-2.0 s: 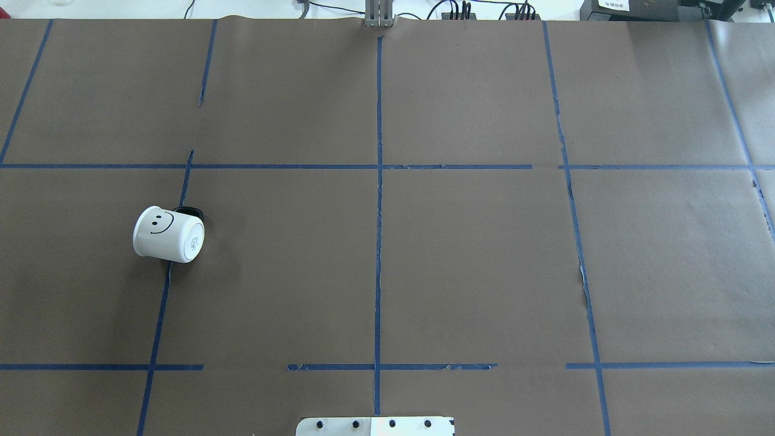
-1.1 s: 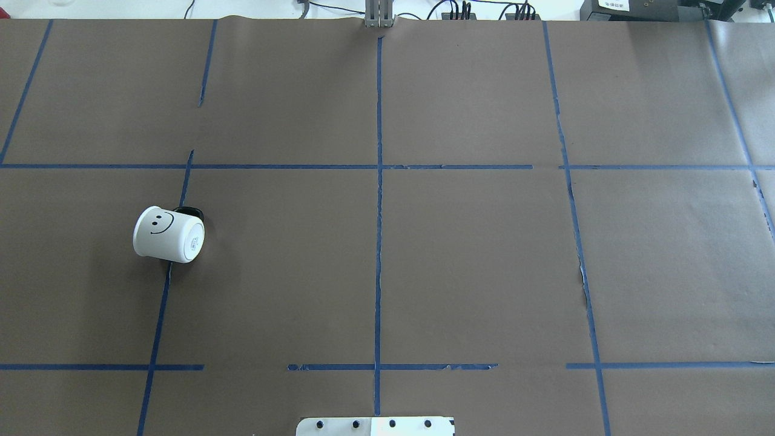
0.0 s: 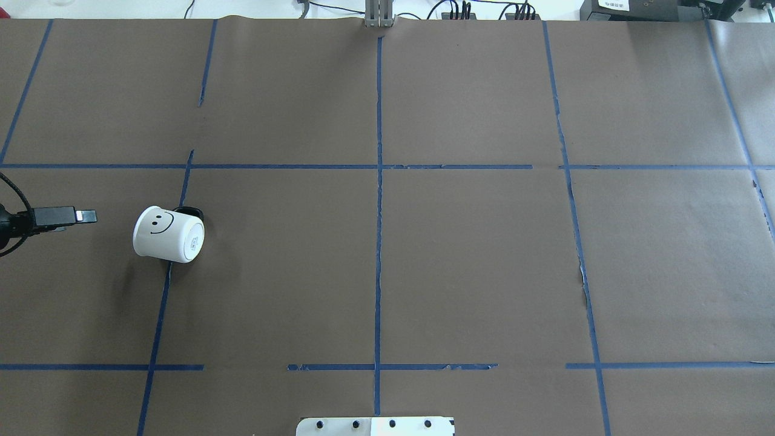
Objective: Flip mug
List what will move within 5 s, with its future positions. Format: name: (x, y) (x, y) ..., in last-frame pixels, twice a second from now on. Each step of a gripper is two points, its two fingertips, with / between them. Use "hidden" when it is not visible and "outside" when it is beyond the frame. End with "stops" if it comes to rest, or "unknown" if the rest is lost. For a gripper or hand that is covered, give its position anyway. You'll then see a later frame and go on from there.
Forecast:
white smiley mug with black handle: (170, 234) (170, 234) (170, 234) (180, 242) (211, 224) (237, 214) (284, 204) (356, 211) (377, 227) (380, 228) (383, 229)
robot's left gripper: (65, 223)/(95, 217) (117, 210)/(136, 203) (156, 228)/(173, 223) (180, 251)/(188, 249) (215, 225)/(216, 224) (248, 209)/(249, 207) (305, 196)/(308, 194) (389, 203)/(393, 201) (400, 224)/(403, 223) (387, 226)/(414, 214) (320, 200)/(371, 184)

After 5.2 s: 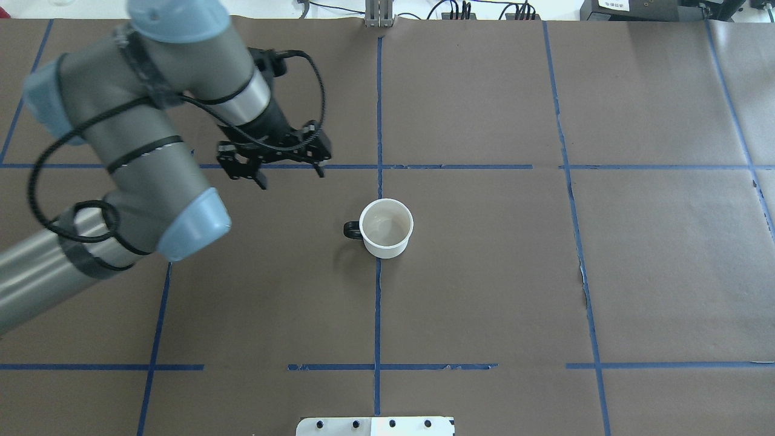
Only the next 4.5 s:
robot's left gripper: (267, 183)/(319, 173) (66, 140)/(112, 154) outside outside stops

